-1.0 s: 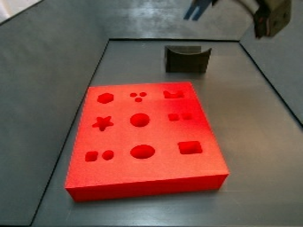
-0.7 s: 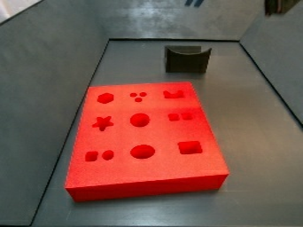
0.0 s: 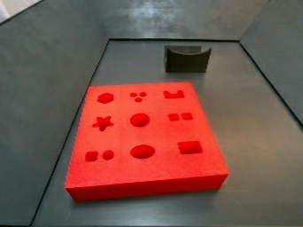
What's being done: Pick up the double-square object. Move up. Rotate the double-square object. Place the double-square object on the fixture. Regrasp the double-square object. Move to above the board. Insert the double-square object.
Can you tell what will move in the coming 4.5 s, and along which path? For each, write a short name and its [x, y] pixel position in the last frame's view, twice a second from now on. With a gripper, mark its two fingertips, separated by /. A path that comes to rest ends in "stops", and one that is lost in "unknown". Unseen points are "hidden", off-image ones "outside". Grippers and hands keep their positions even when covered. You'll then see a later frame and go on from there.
blue double-square peg: hidden [157, 1] [151, 2] [155, 3] [172, 12] [195, 32] [205, 53] [200, 72] [193, 78] [187, 89]
gripper: outside outside outside outside outside [217, 25]/[189, 24] [225, 54]/[201, 53] [217, 68]/[194, 68] [207, 75]/[184, 74] [202, 87]/[180, 87]

